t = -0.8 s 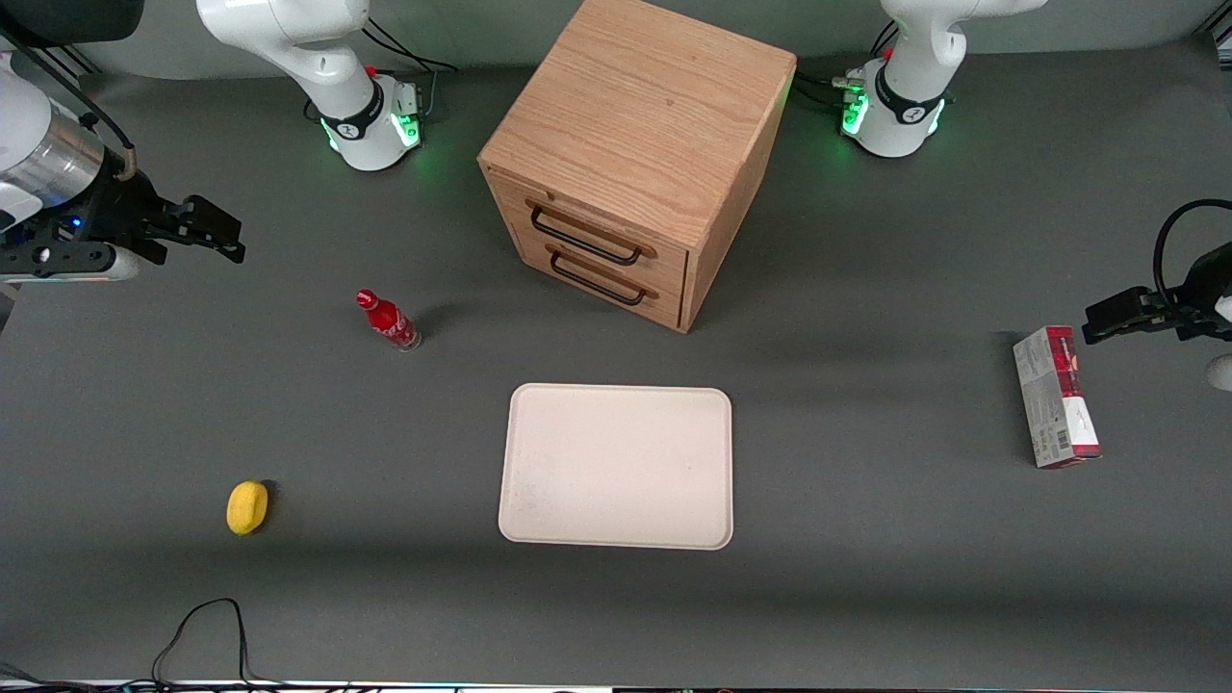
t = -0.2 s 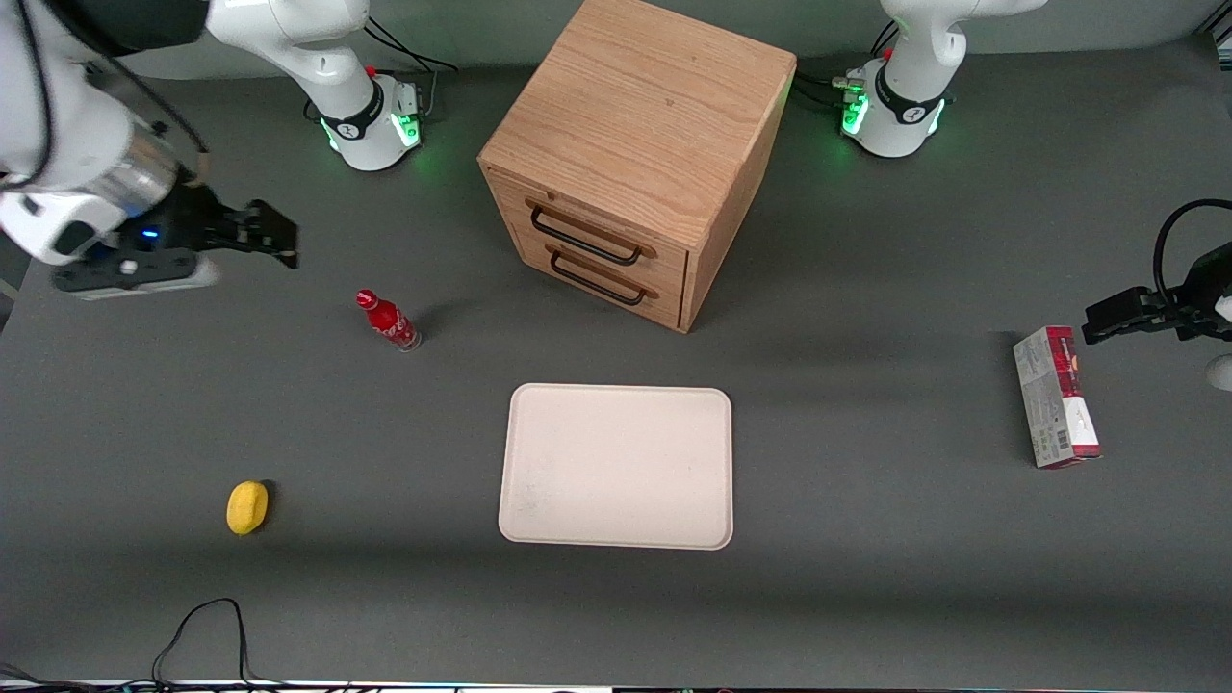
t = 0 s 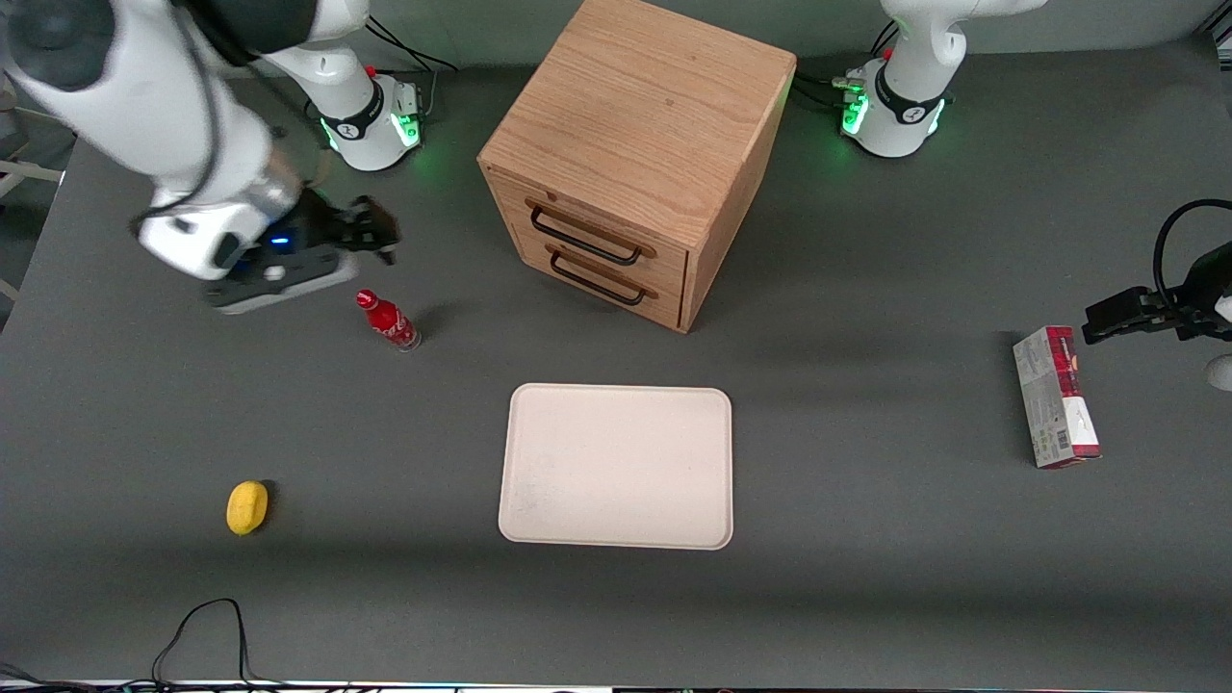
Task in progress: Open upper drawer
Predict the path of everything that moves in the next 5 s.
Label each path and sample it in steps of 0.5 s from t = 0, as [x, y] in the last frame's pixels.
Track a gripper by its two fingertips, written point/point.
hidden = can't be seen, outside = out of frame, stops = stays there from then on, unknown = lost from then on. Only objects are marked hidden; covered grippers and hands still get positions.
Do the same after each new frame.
wooden upper drawer with black handle: [624, 169] [624, 169] [624, 169] [624, 169] [624, 169] [624, 169] [616, 183] [578, 250] [559, 284] [548, 302] [547, 304]
gripper: [312, 281]/[384, 259] [479, 223]/[532, 173] [525, 251]/[561, 196] [542, 272]/[573, 218] [552, 280]/[582, 227] [554, 294]/[584, 243] [542, 319]/[572, 267] [492, 384]/[521, 329] [462, 428]/[494, 372] [424, 457]/[463, 399] [310, 432]/[368, 374]

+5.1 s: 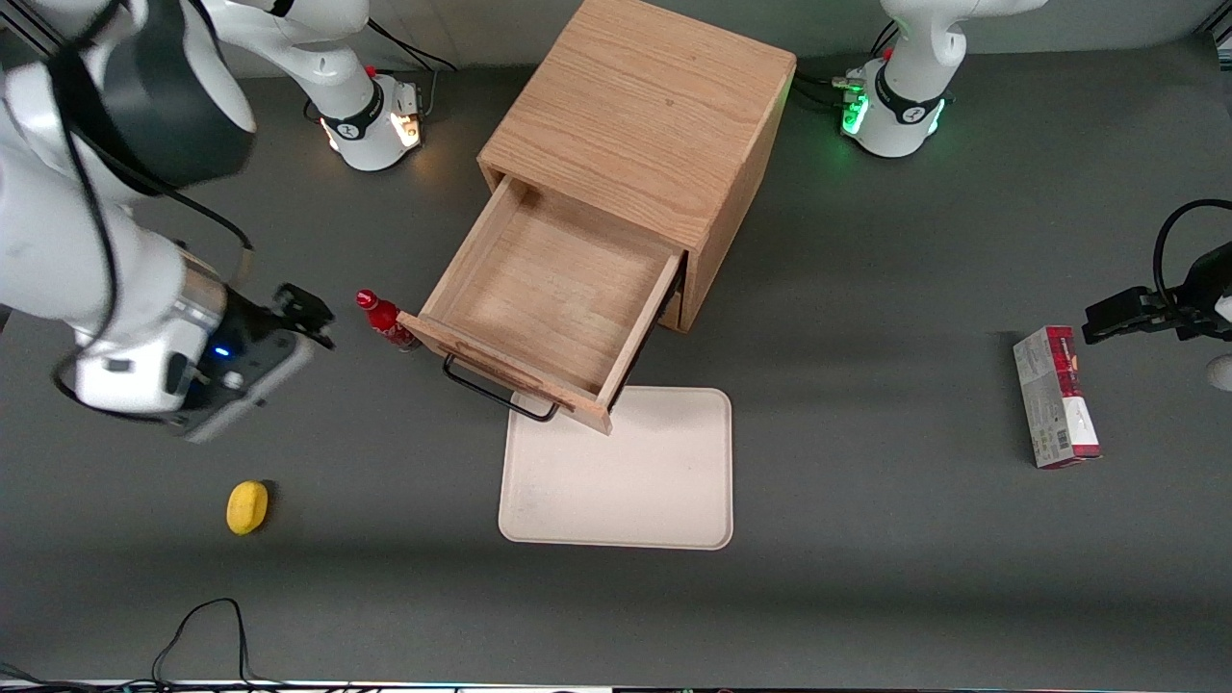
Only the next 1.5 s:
gripper: [263, 397]/[328, 346] [188, 242]/[263, 237] [170, 226]/[242, 225] [176, 243]/[247, 242]

